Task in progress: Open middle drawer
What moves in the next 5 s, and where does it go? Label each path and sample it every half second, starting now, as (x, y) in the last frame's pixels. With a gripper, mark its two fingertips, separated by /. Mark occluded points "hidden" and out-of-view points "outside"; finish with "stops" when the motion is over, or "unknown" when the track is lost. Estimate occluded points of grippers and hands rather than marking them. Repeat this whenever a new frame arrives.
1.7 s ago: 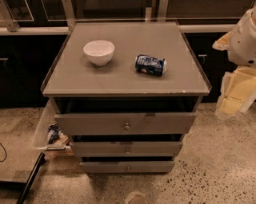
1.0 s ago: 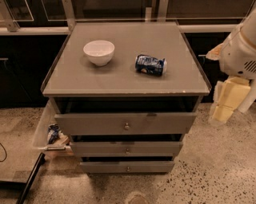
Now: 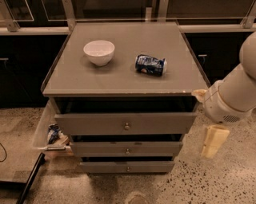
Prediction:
robot gripper: (192, 93)/(207, 156) (186, 104)/(200, 165) (180, 115)/(194, 174) (174, 131)/(187, 185) (169, 142)/(181, 194) (168, 144)/(179, 196) (163, 145)/(174, 195) (156, 143)/(166, 191) (153, 140)/(162, 187) (151, 140)/(160, 185) (150, 140)/(158, 182)

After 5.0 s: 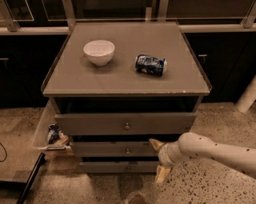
robot gripper: (150, 140)/(158, 182) (151, 138)/(158, 178) (152, 136)/(158, 174) (153, 135)/(158, 172) (153, 135)/(158, 172) (151, 136)/(156, 169) (151, 138)/(152, 160) (150, 139)/(150, 153) (150, 139)/(150, 153) (150, 140)/(150, 153) (150, 141)/(152, 161)

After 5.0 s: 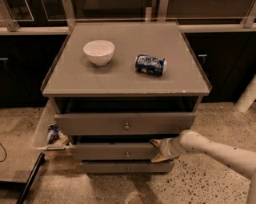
grey drawer with metal knob: (126, 149) (126, 152) (126, 152) (126, 152) (126, 152) (126, 156) (126, 159) (126, 160) (126, 161) (126, 161) (126, 164)
robot gripper: (150, 141)/(152, 161) (151, 145)/(152, 160) (150, 145)/(152, 161) (150, 144)/(153, 163) (151, 145)/(153, 165) (153, 154)/(154, 167) (155, 160)/(155, 173) (156, 162)/(157, 176) (158, 164)/(160, 179) (161, 166)/(164, 183) (163, 172)/(165, 186)

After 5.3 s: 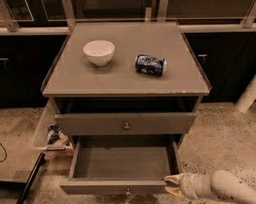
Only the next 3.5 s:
robot gripper: (164, 178)/(165, 188) (166, 182)/(166, 187) (167, 179)/(171, 191) (167, 171)/(177, 197) (168, 163)/(183, 202) (166, 162)/(181, 202) (163, 158)/(179, 202) (163, 153)/(178, 202)

